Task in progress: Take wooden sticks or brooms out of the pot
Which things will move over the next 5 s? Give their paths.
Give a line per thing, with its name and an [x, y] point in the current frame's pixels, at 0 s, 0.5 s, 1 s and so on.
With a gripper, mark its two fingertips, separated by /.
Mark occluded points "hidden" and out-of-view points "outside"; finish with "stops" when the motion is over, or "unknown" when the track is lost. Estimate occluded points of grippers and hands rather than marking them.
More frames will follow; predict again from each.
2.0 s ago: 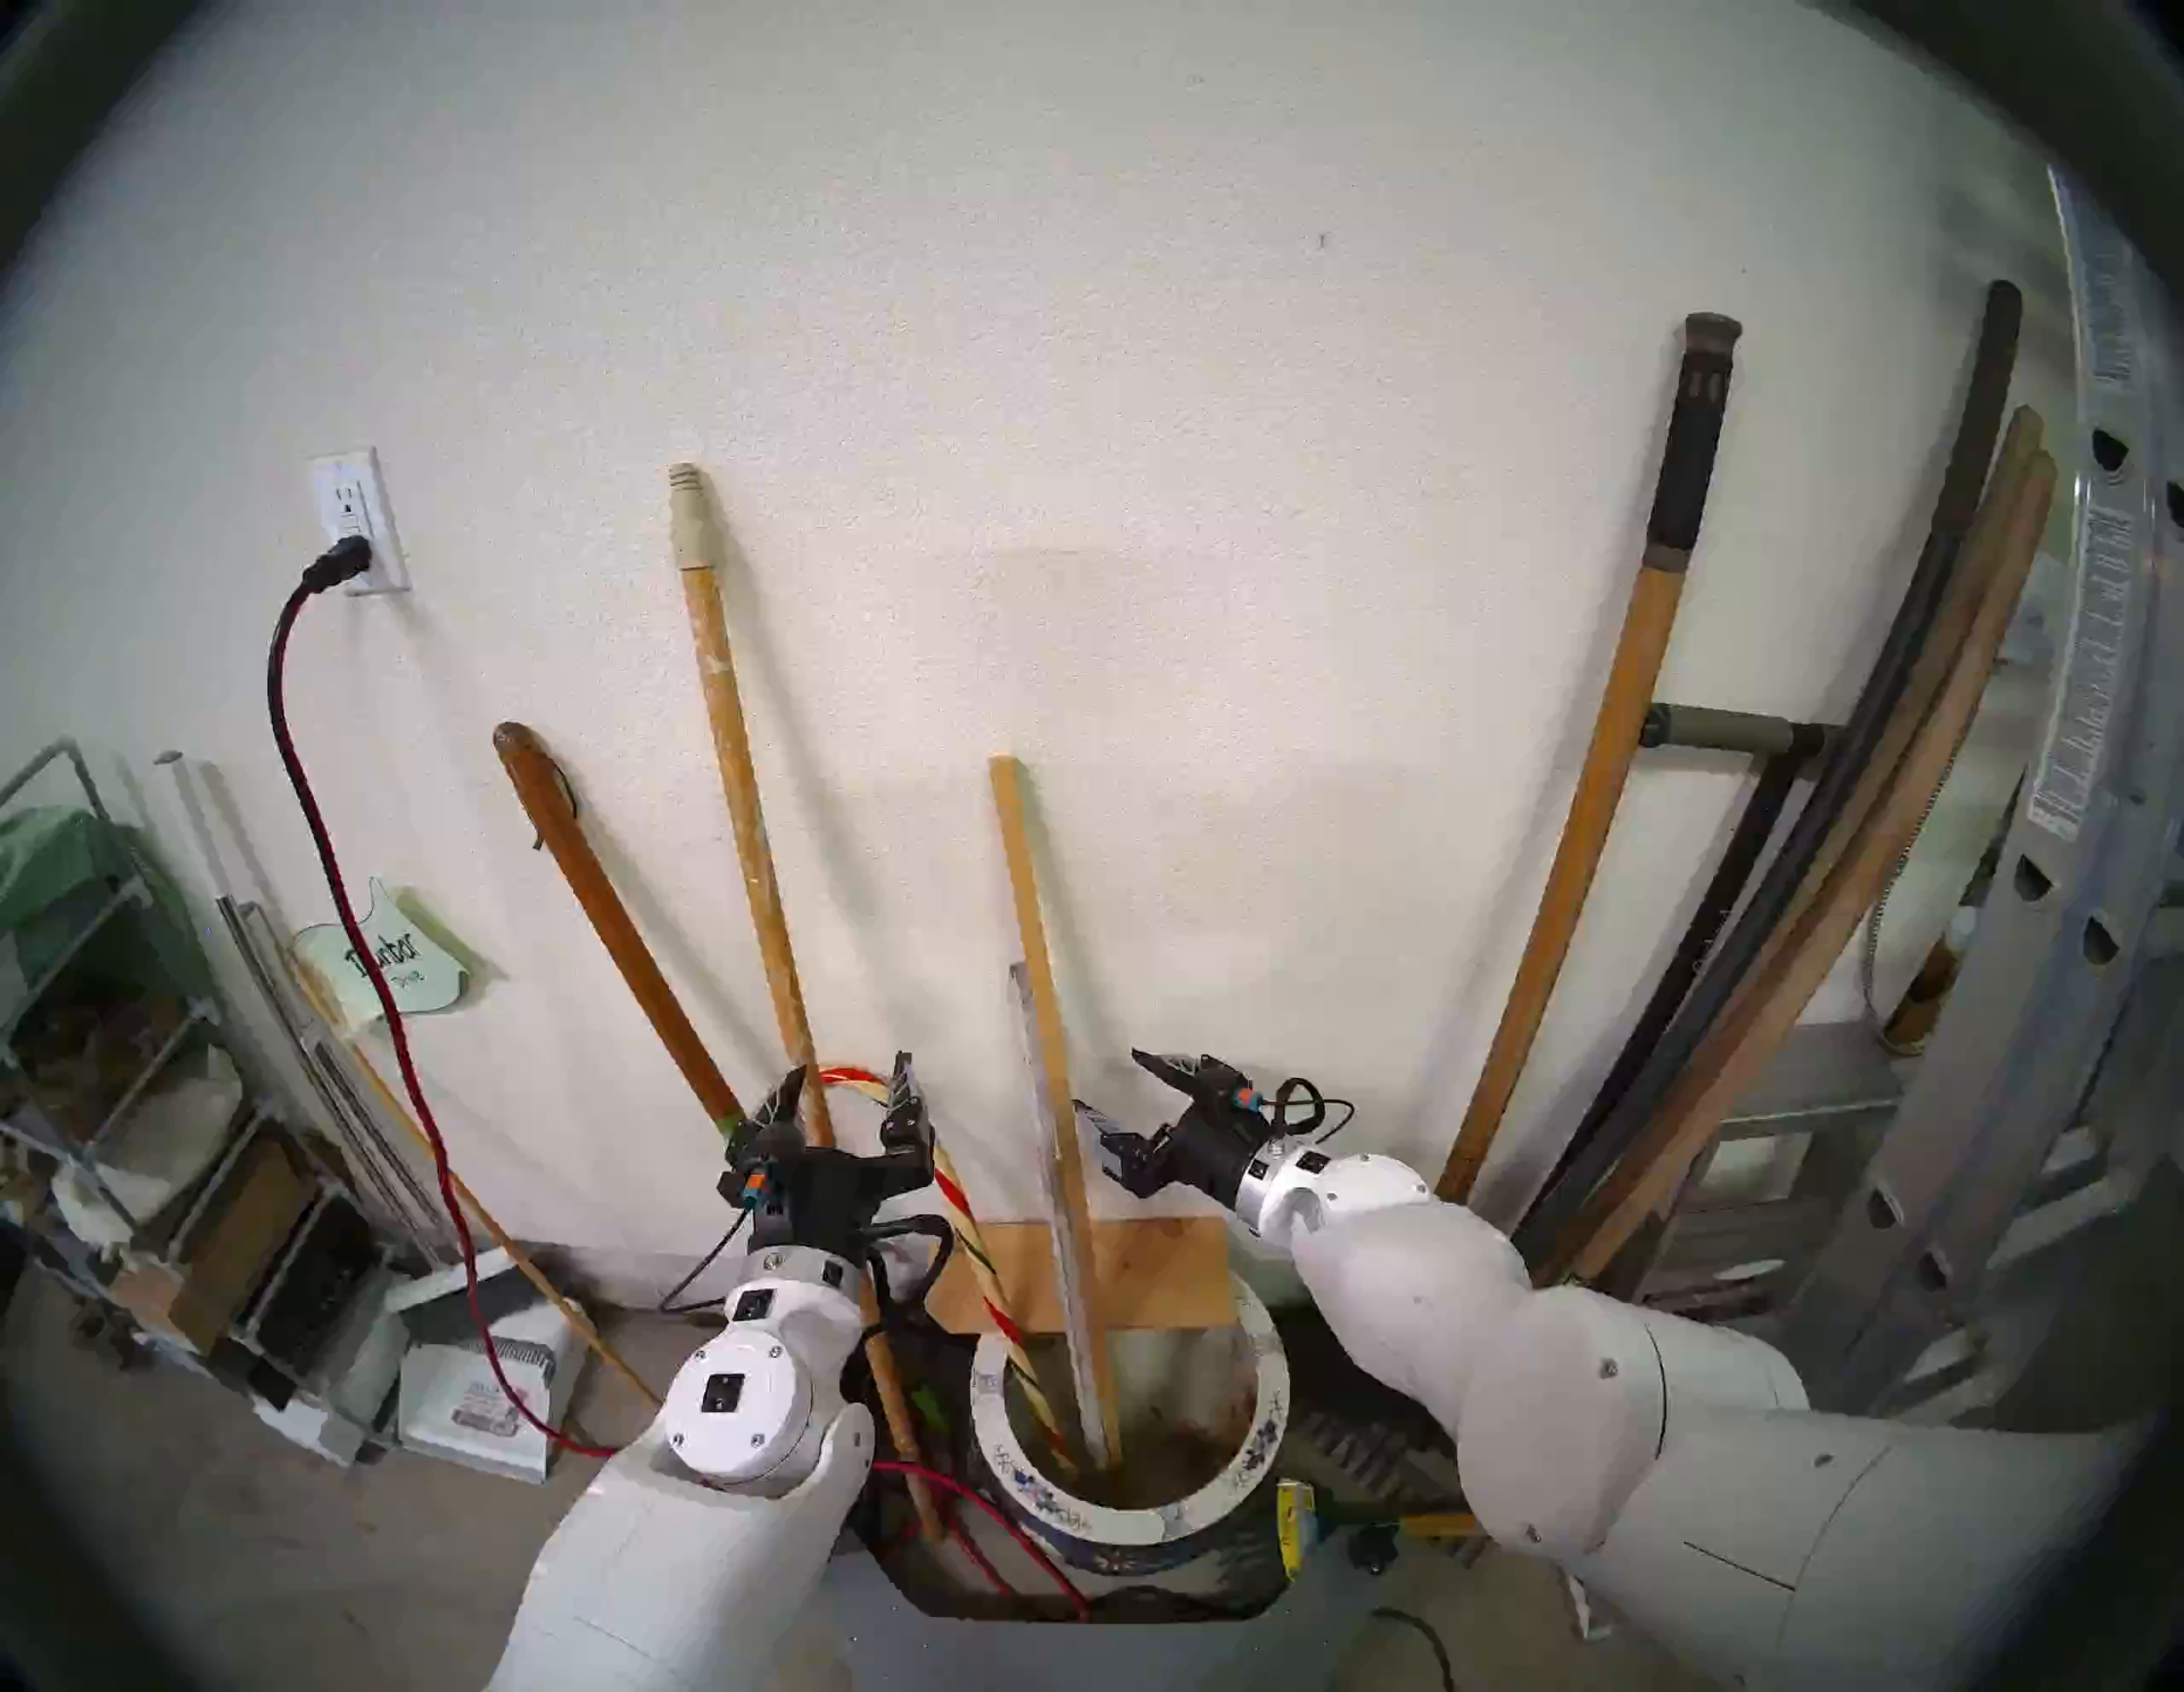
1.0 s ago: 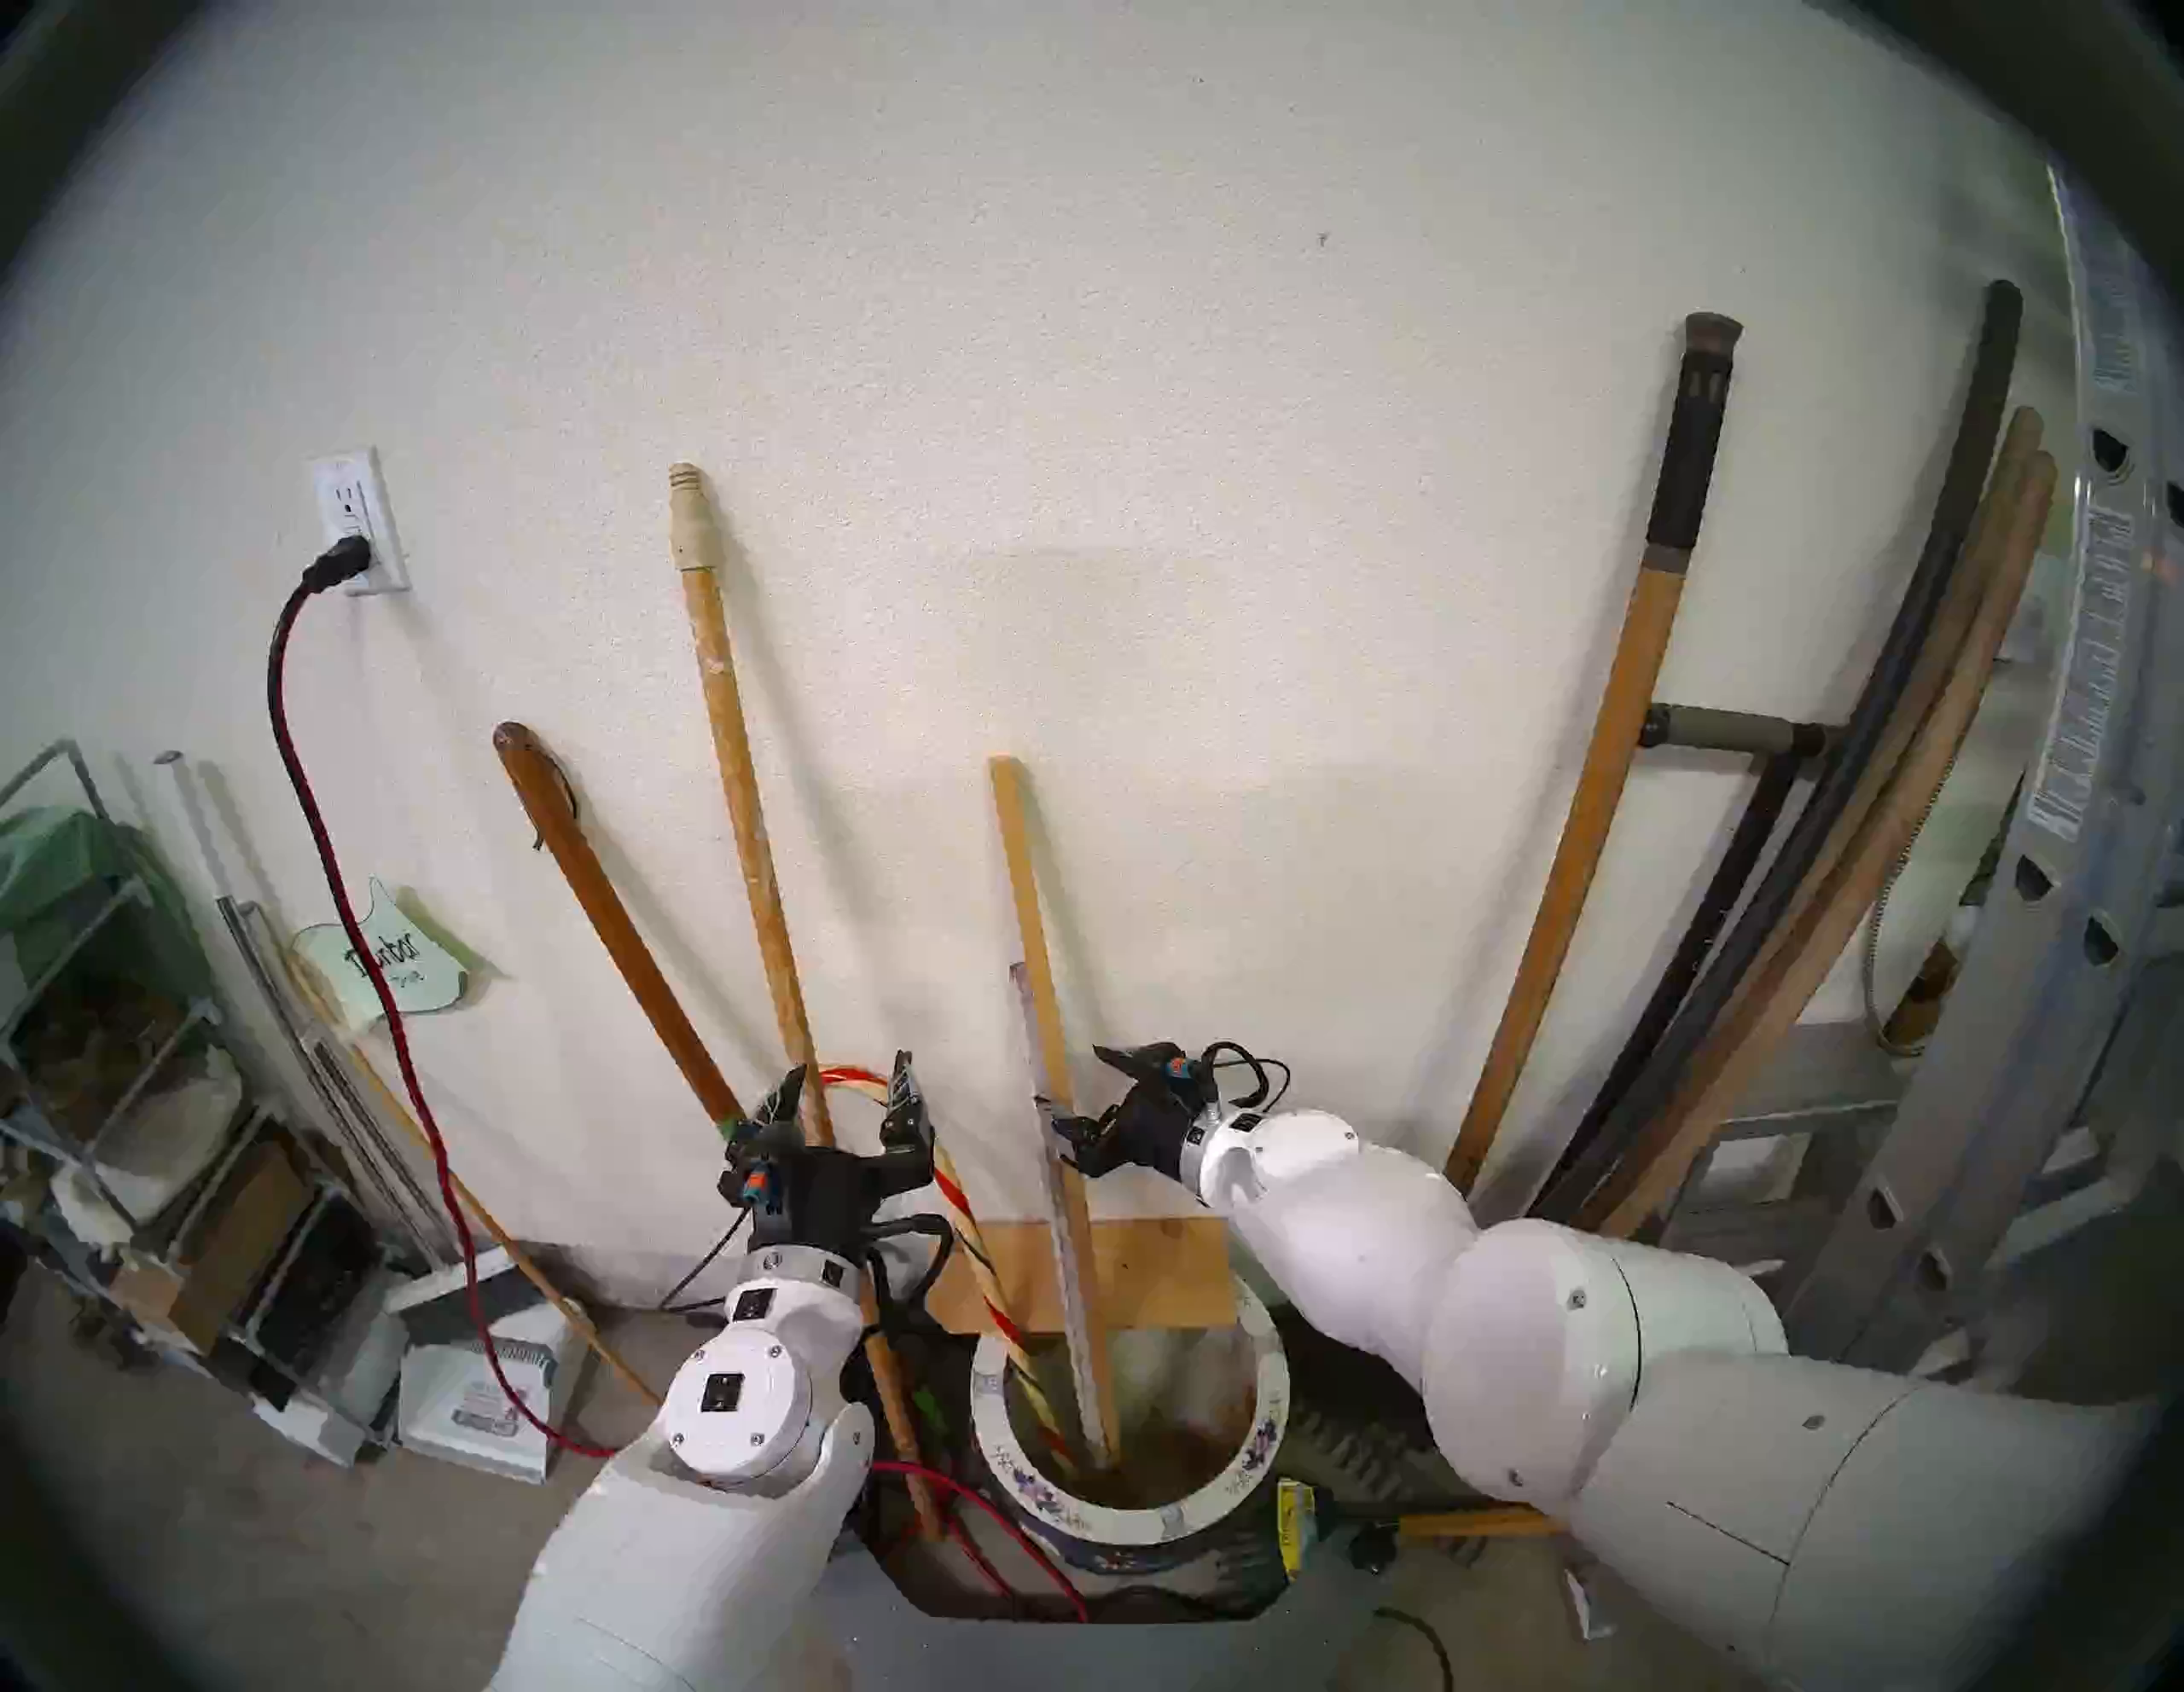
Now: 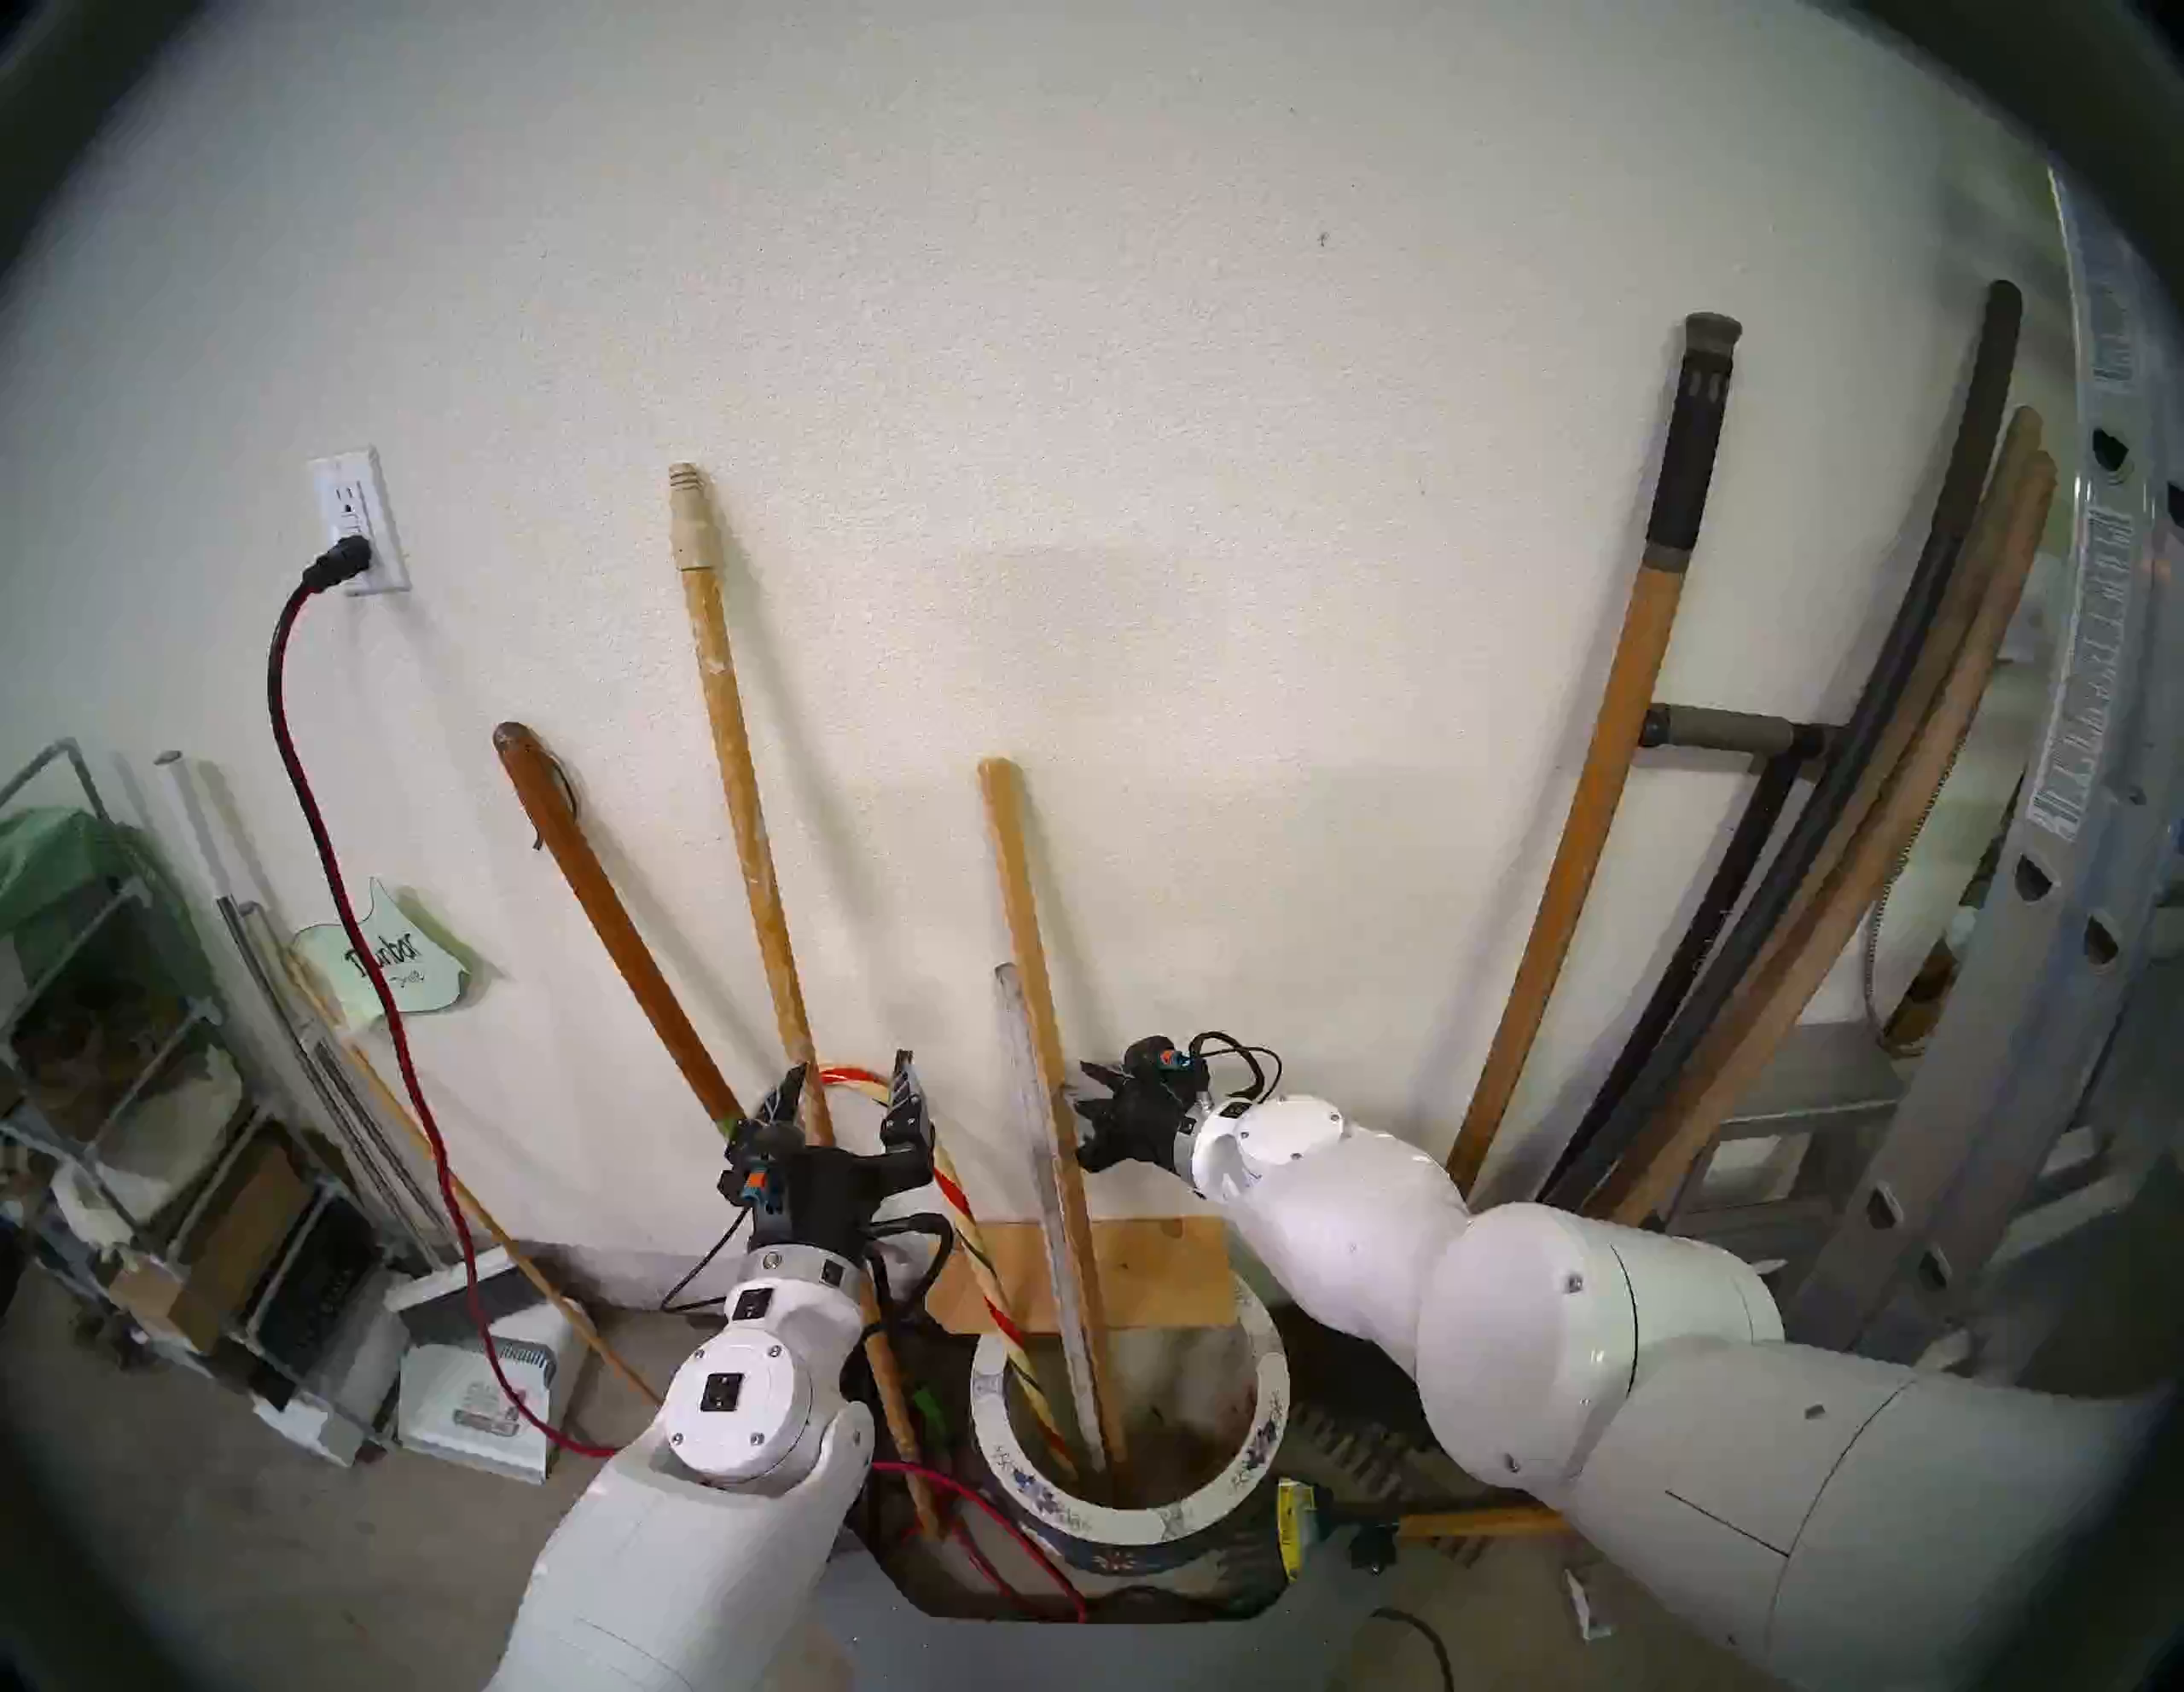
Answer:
short light wooden stick: [1054, 1105] [1051, 1105] [1051, 1105] [1051, 1105] [1050, 1105] [1046, 1105] [1058, 1103] [1092, 1092] [1095, 1074] [1099, 1063] [1119, 1057]
robot's right gripper: [1074, 1076]/[1071, 1078] [1102, 1054]/[1044, 1096] [1096, 1038]/[1037, 1081] [1078, 1053]/[1018, 1094] [1059, 1043]/[997, 1083] [1040, 1051]/[1022, 1062] [1046, 1052]/[1037, 1058] [1087, 1041]/[1078, 1046] [1095, 1014]/[1087, 1018] [1084, 1011]/[1078, 1018] [1115, 1016]/[1109, 1024]

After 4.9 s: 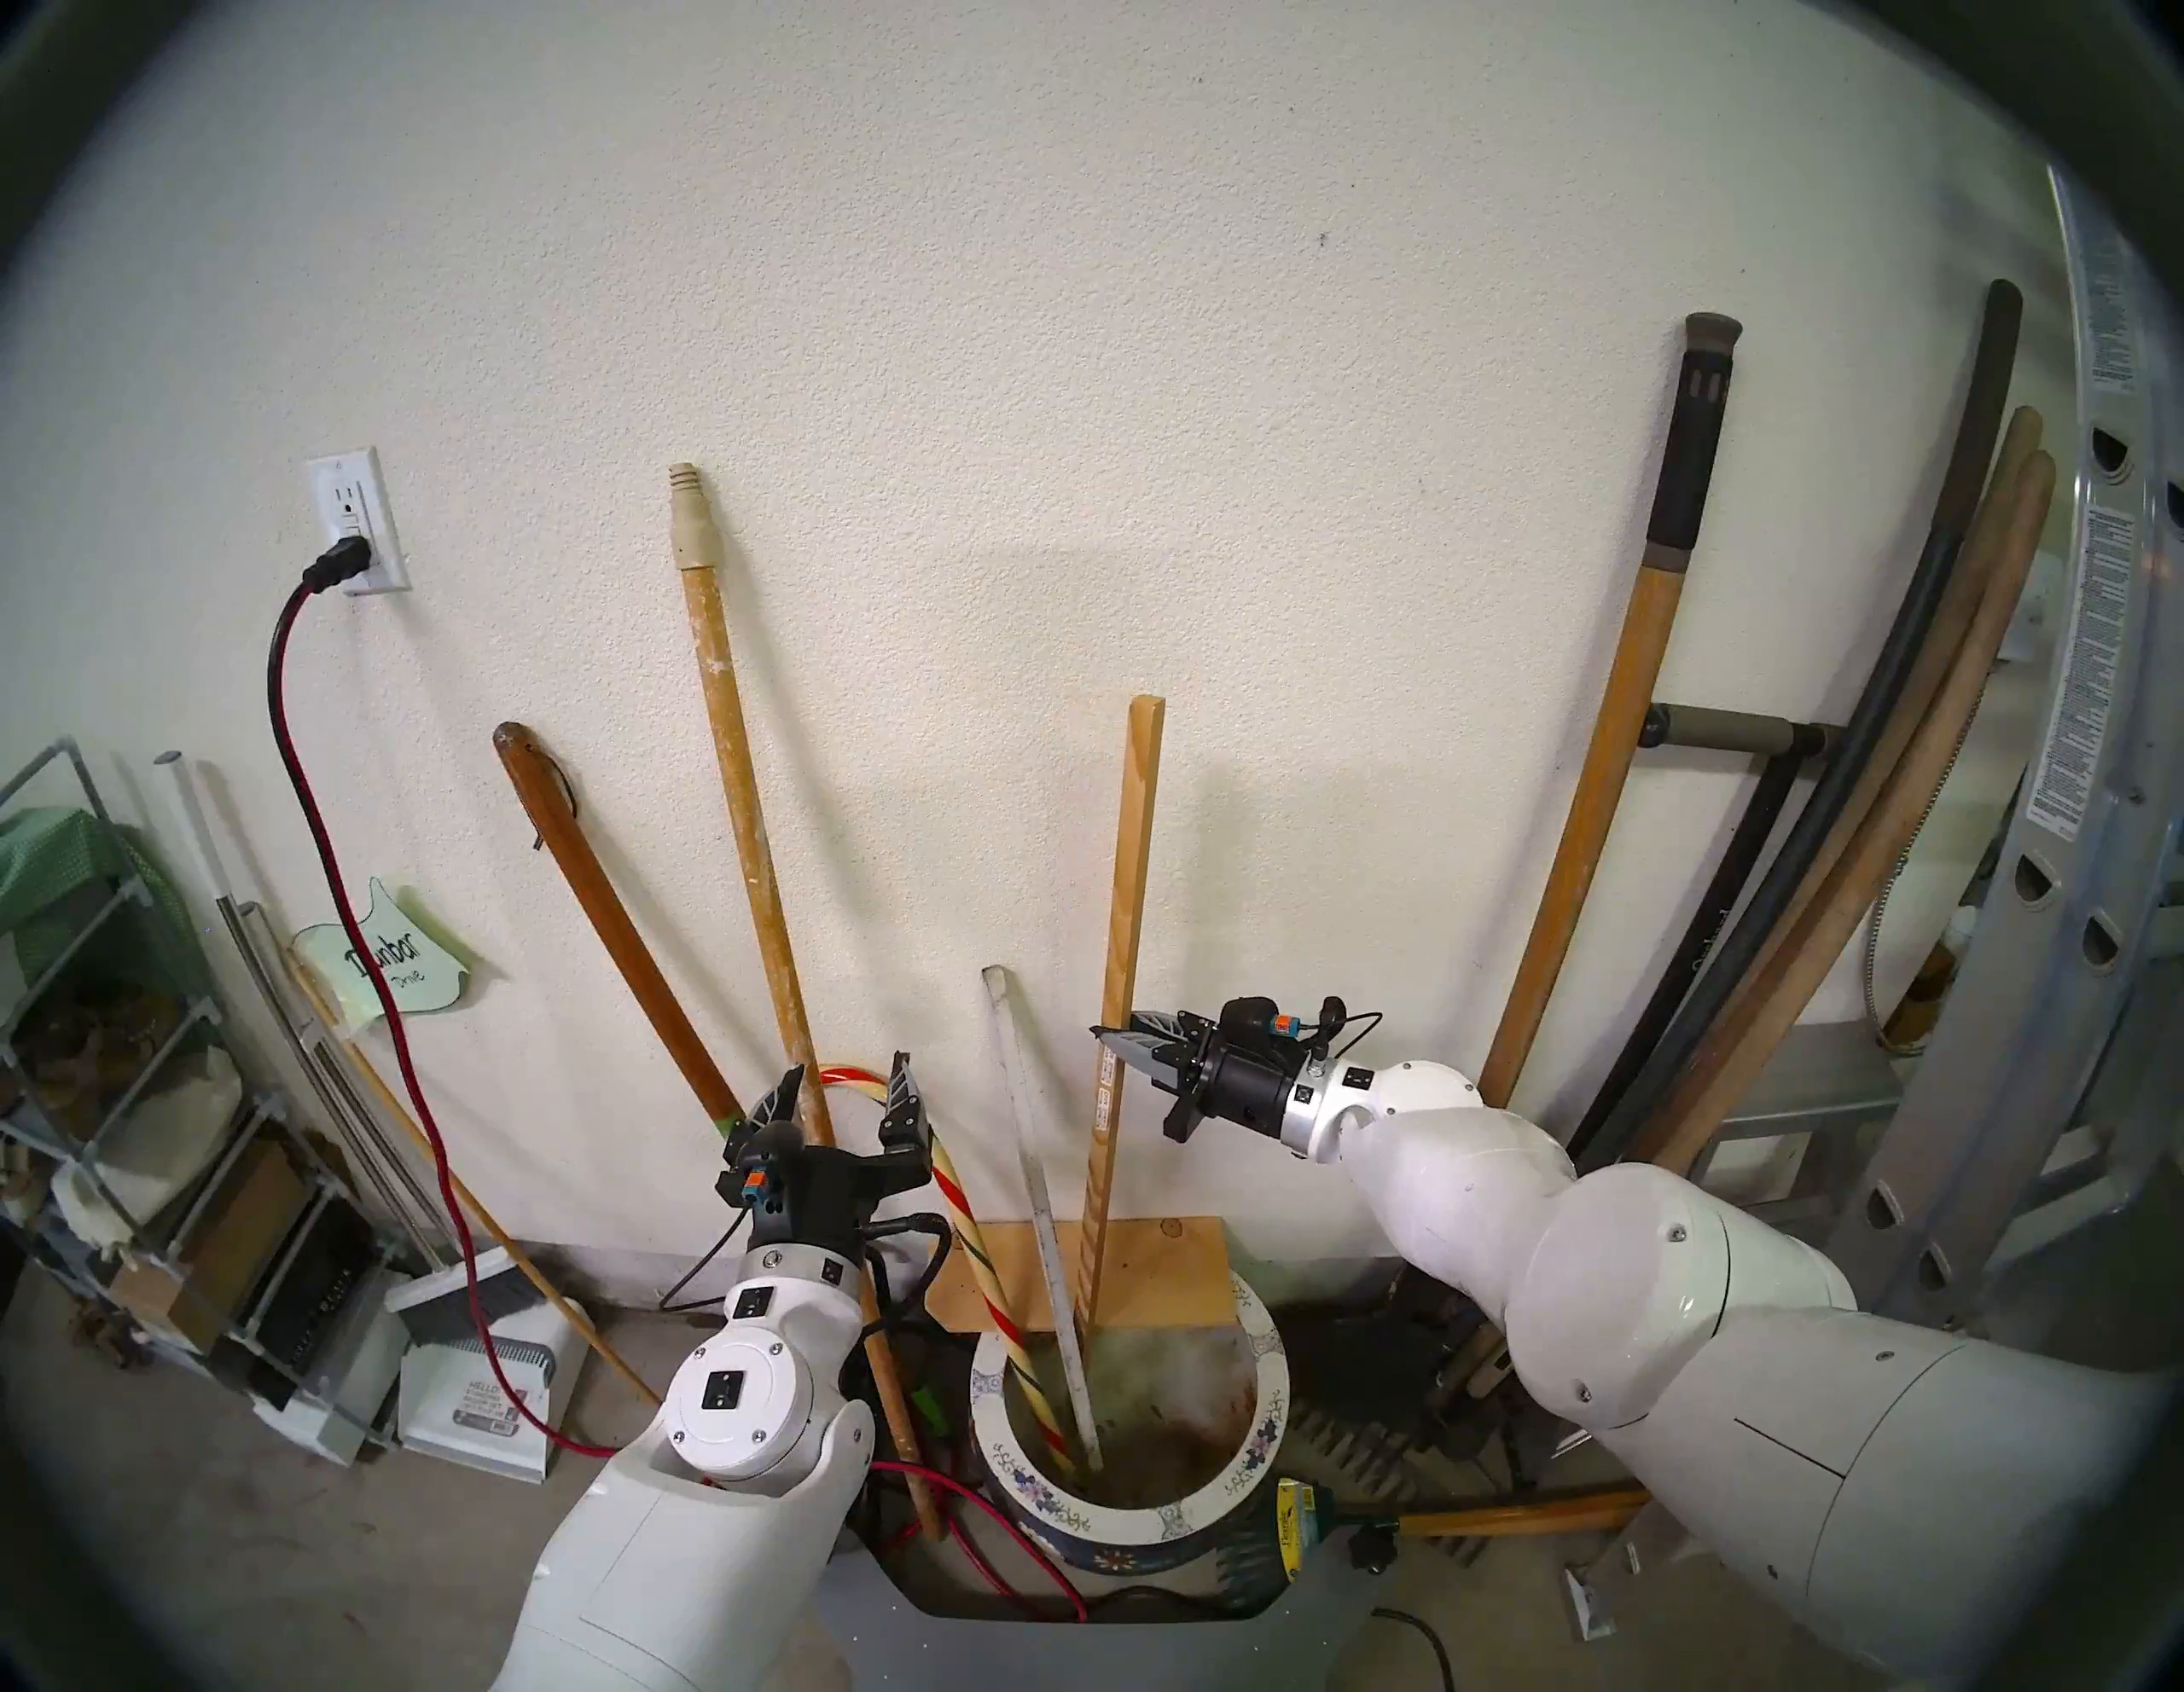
short light wooden stick: [1113, 1061] [1147, 1040] [1170, 1013] [1184, 962] [1187, 938] [1187, 938] [1187, 938] [1187, 938] [1184, 948] [1183, 967] [1181, 986]
robot's right gripper: [1109, 1017]/[1104, 1025] [1152, 991]/[1147, 999] [1177, 960]/[1171, 967] [1188, 887]/[1182, 895] [1195, 854]/[1189, 863] [1196, 846]/[1190, 855] [1195, 850]/[1188, 859] [1195, 855]/[1188, 863] [1190, 872]/[1183, 879] [1189, 888]/[1182, 895] [1184, 920]/[1177, 927]

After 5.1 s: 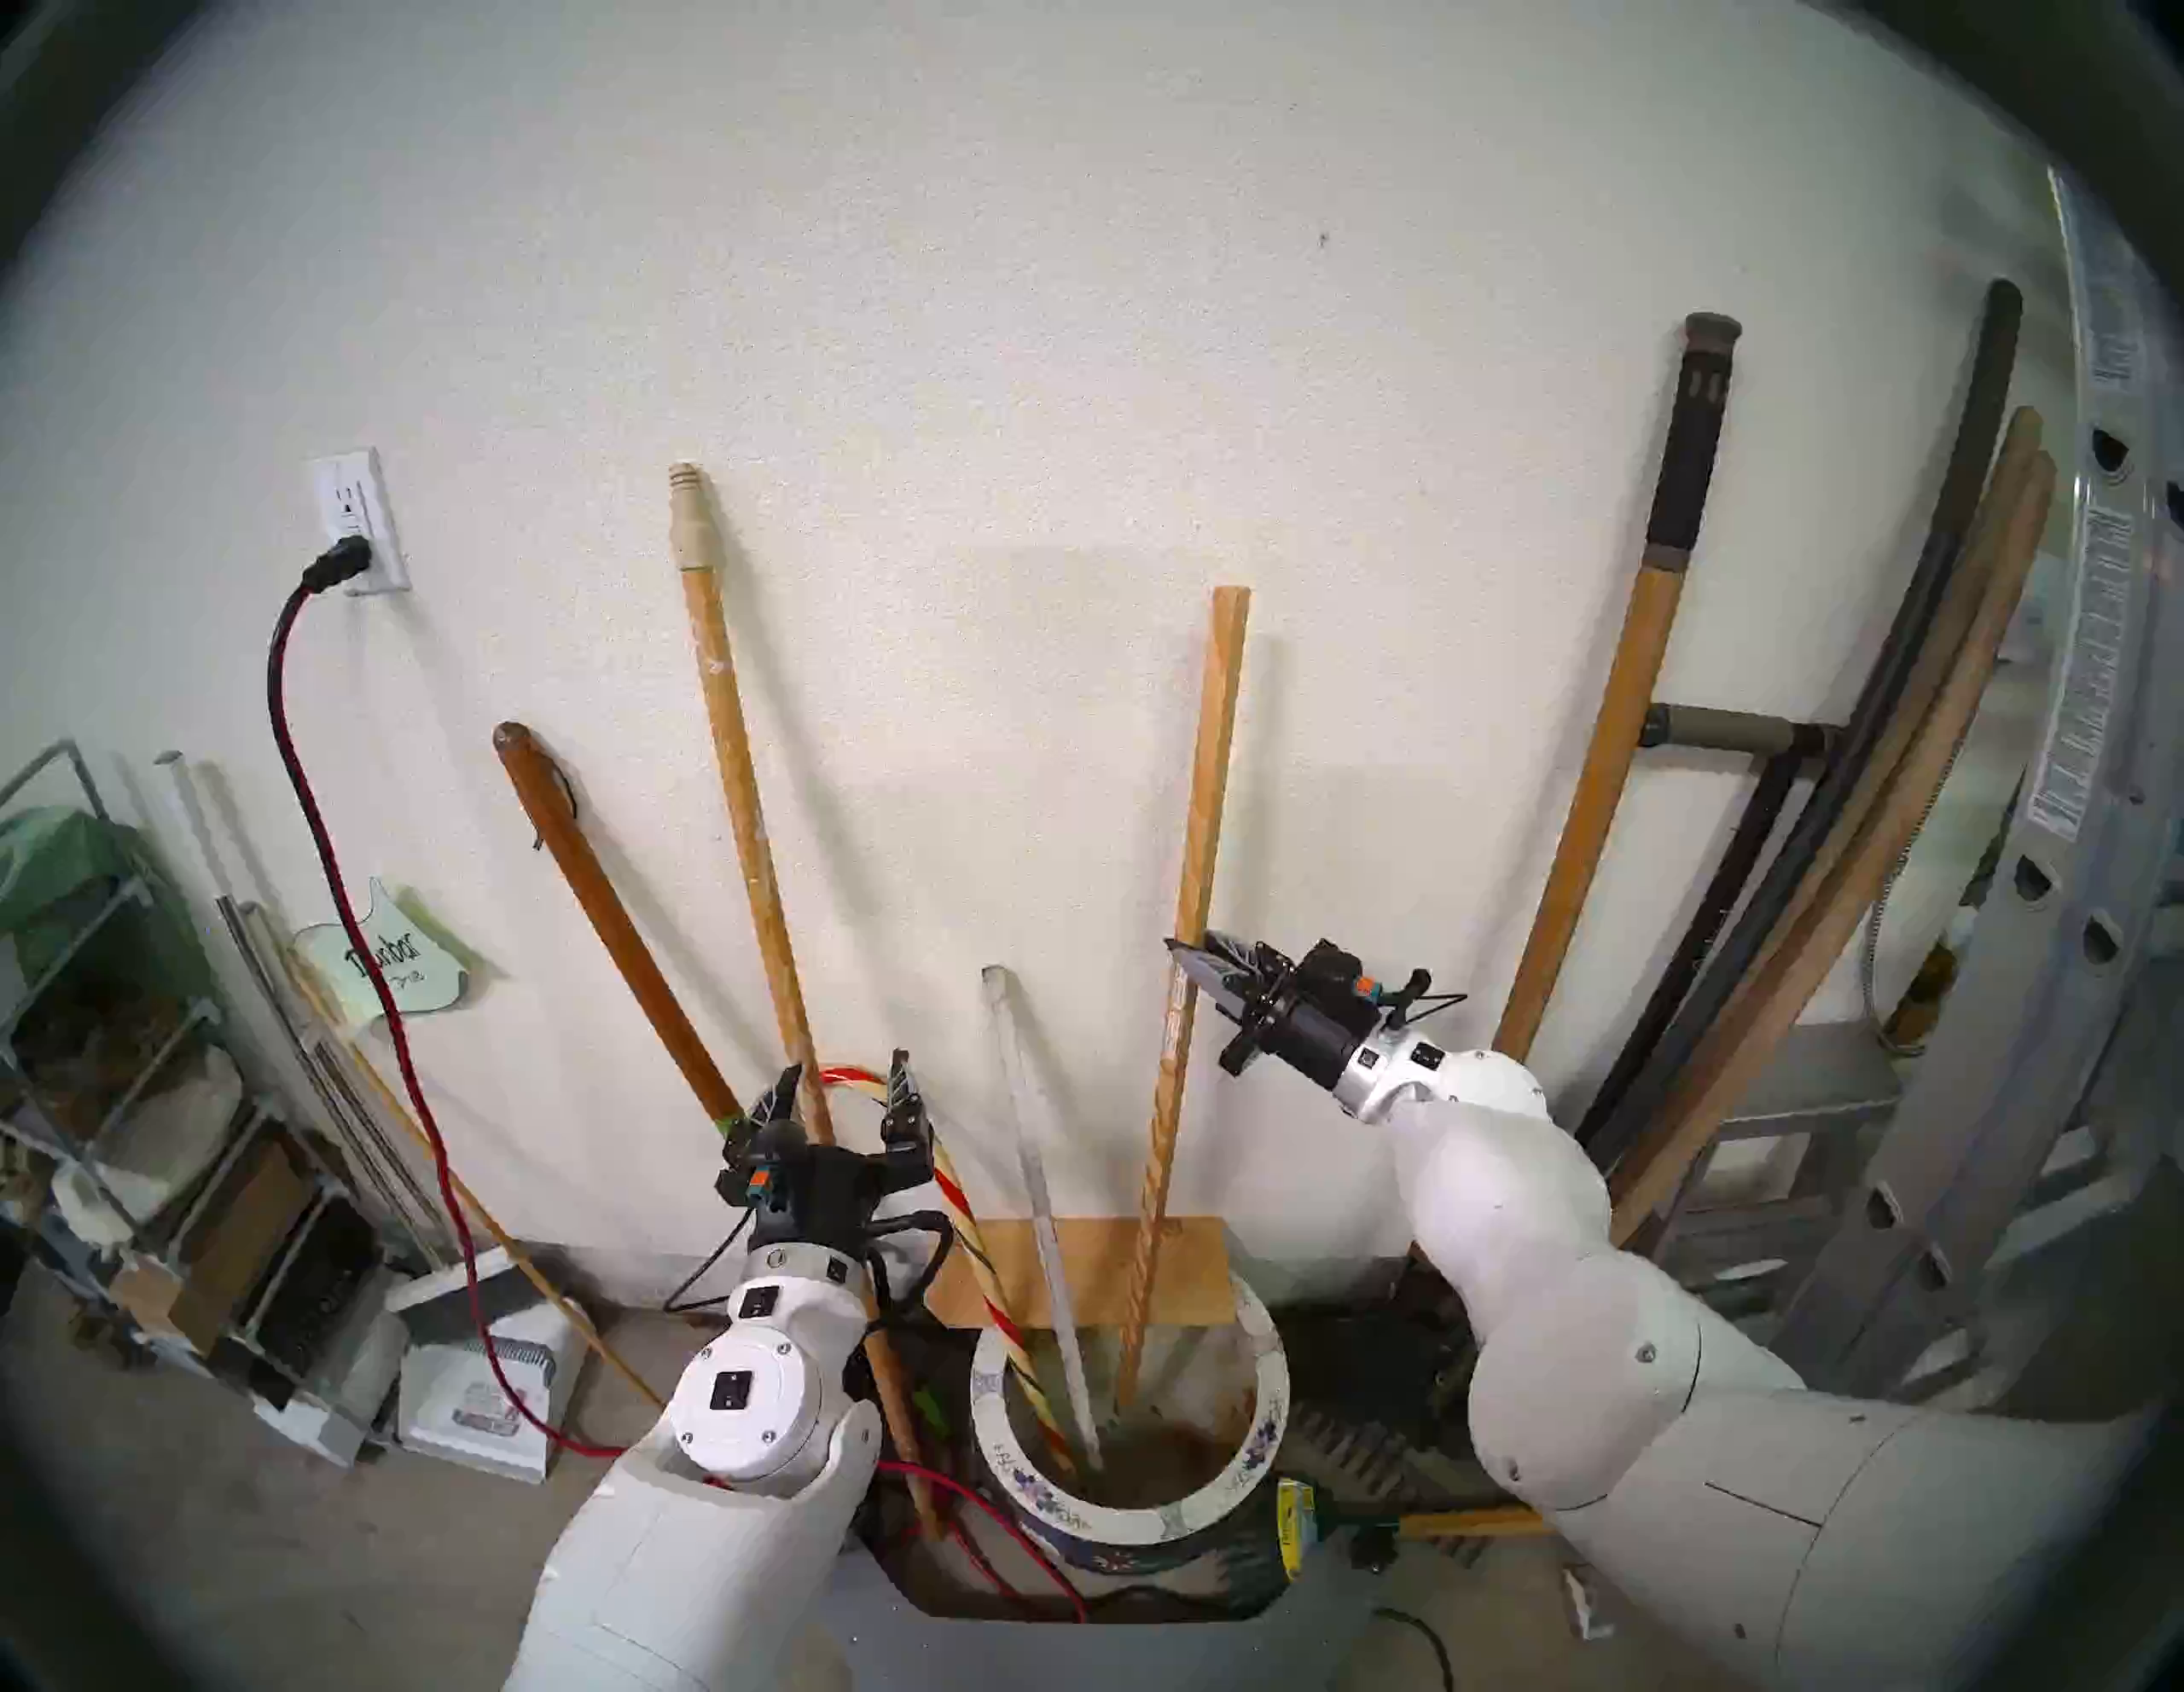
short light wooden stick: [1181, 989] [1218, 999] [1266, 914] [1322, 834] [1378, 753] [1464, 752] [1466, 883] [1454, 1017] [1437, 1098] [1430, 1177] [1396, 1141]
robot's right gripper: [1183, 935]/[1176, 942] [1227, 938]/[1221, 943] [1272, 843]/[1265, 849] [1305, 749]/[1299, 756] [1371, 722]/[1364, 730] [1470, 736]/[1463, 743] [1484, 833]/[1478, 838] [1463, 943]/[1458, 947] [1437, 1041]/[1431, 1046] [1426, 1111]/[1421, 1118] [1395, 1075]/[1390, 1081]

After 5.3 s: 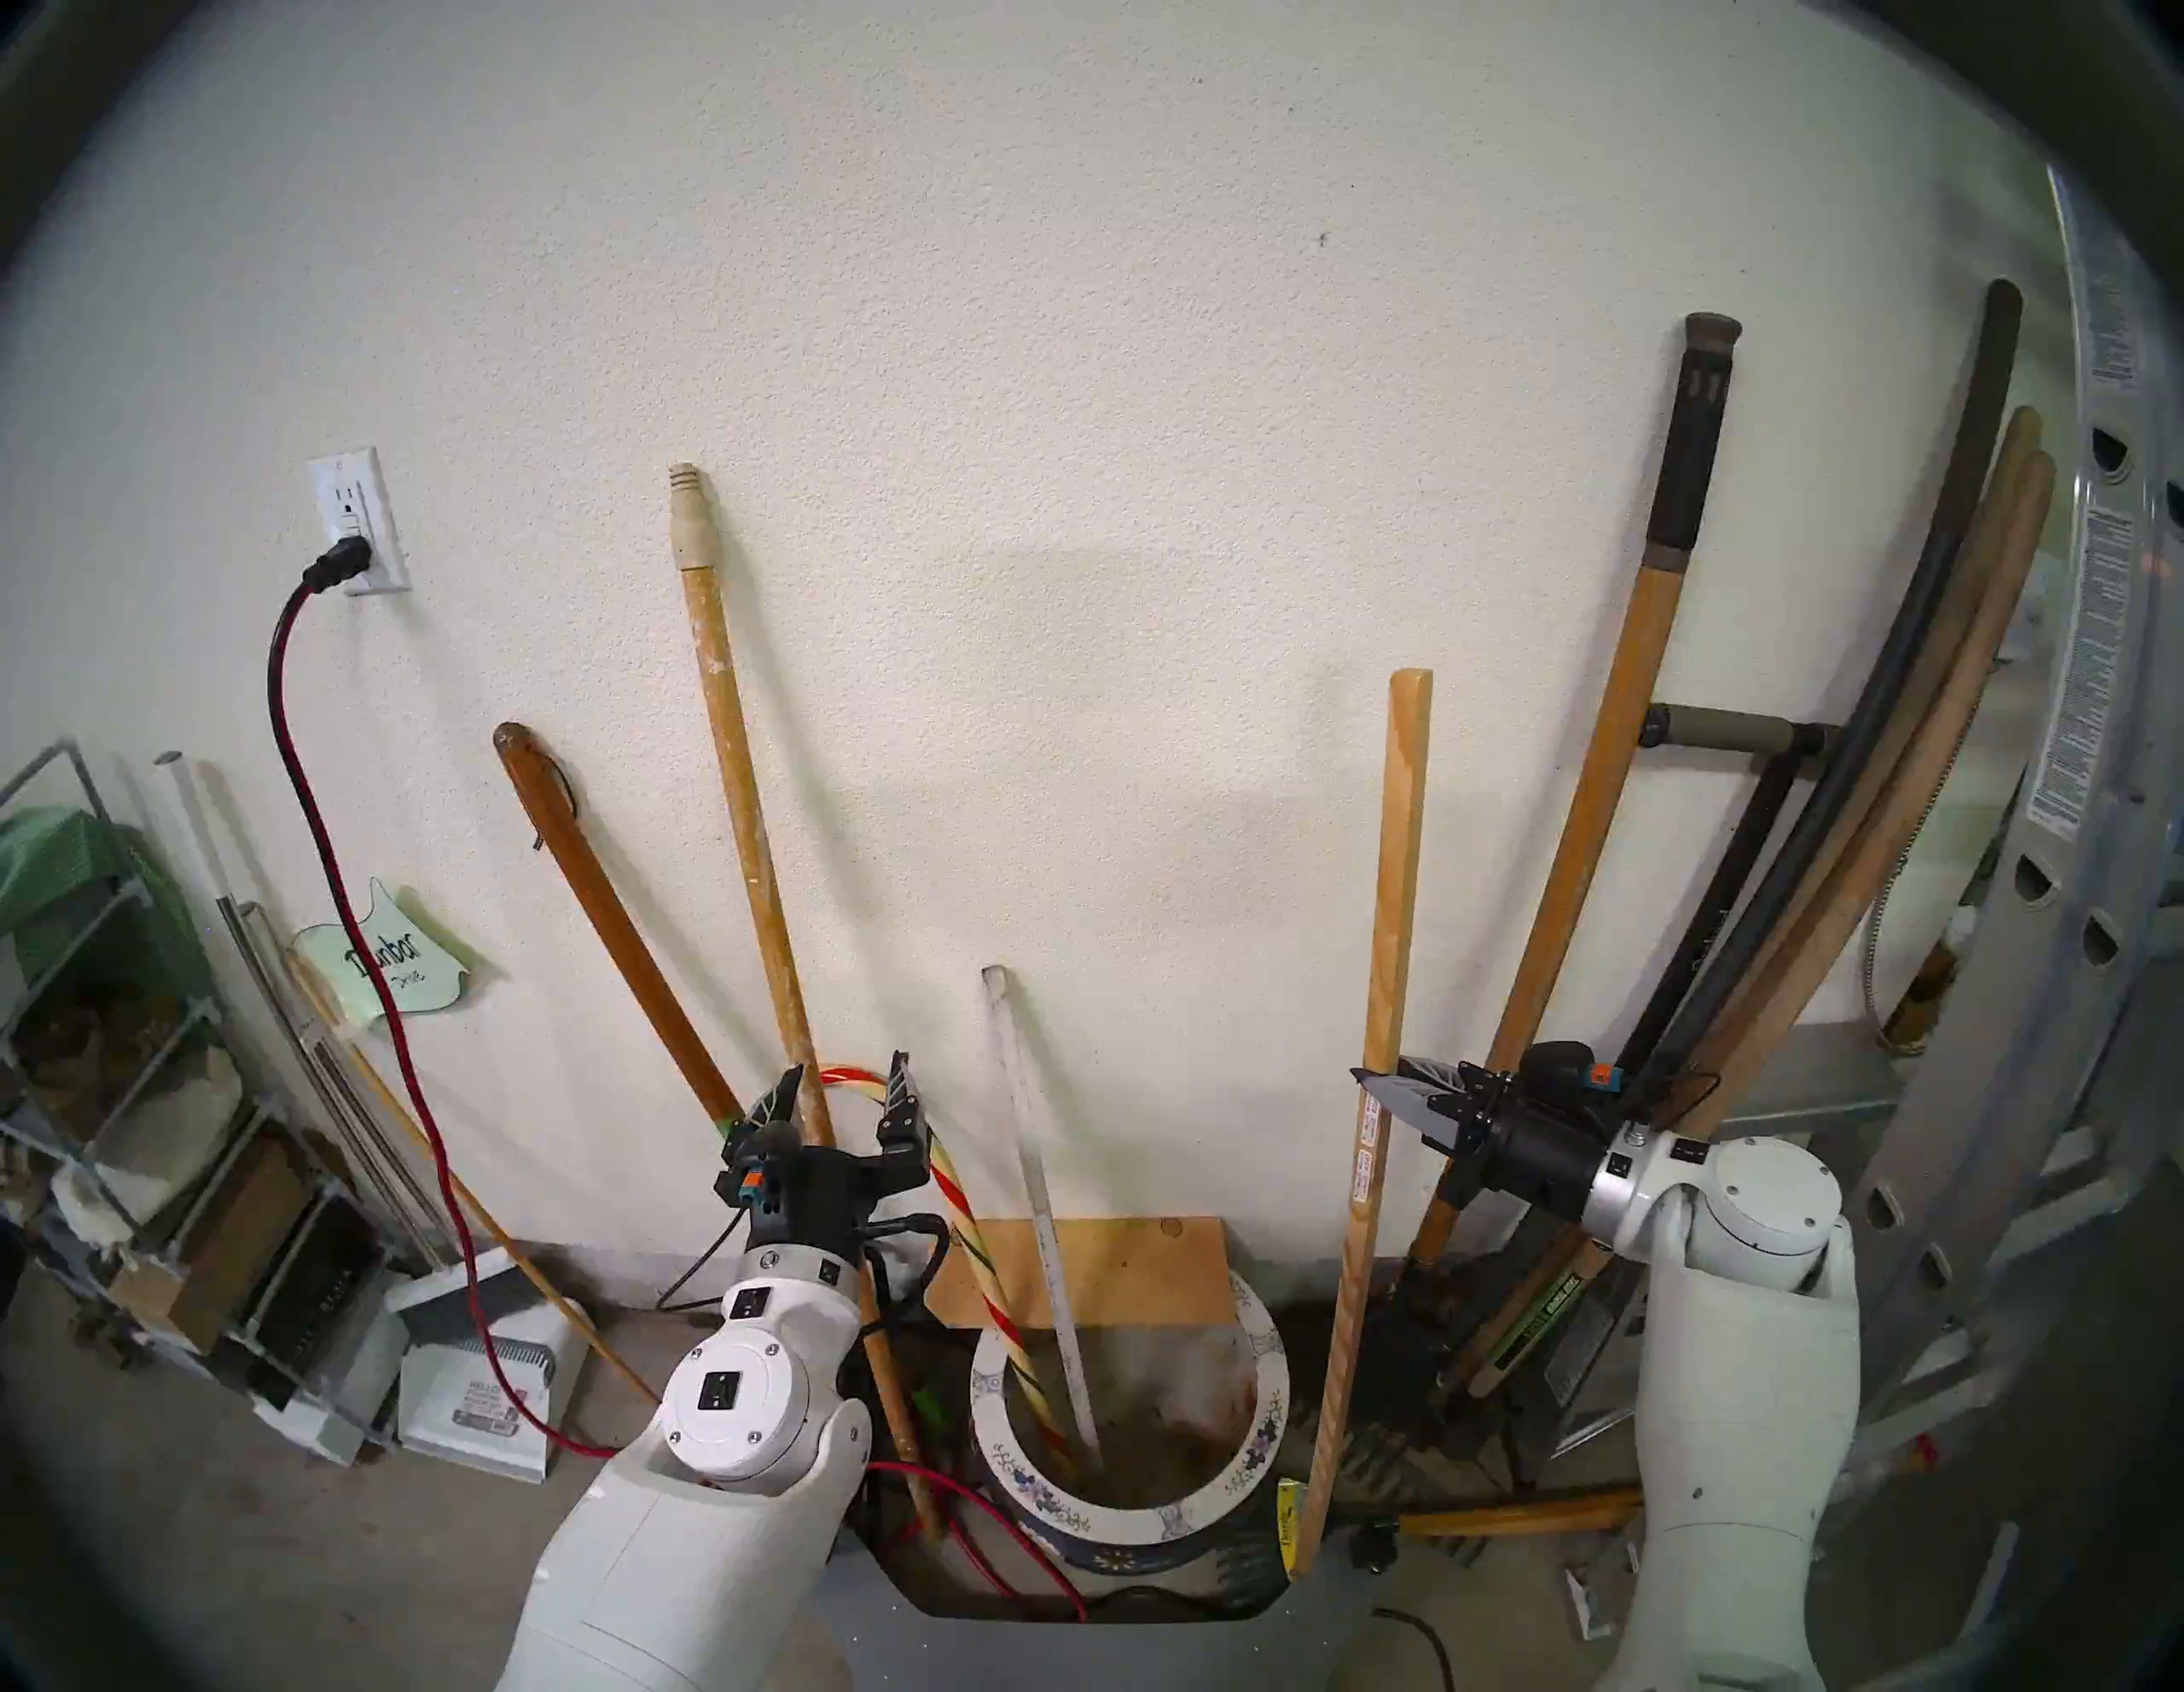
short light wooden stick: [1375, 1119] [1344, 1098] [1348, 1095] [1351, 1109] [1341, 1098] [1336, 1094] [1341, 1098] [1338, 1095] [1325, 1097] stops
robot's right gripper: [1368, 1060]/[1362, 1066] [1344, 1044]/[1338, 1049] [1346, 1046]/[1340, 1051] [1349, 1057]/[1343, 1062] [1338, 1052]/[1332, 1056] [1333, 1026]/[1327, 1030] [1342, 1041]/[1336, 1044] [1367, 1049]/[1326, 1073] [1381, 1038]/[1320, 1078] [1371, 1039]/[1311, 1087] [1356, 1037]/[1299, 1093]

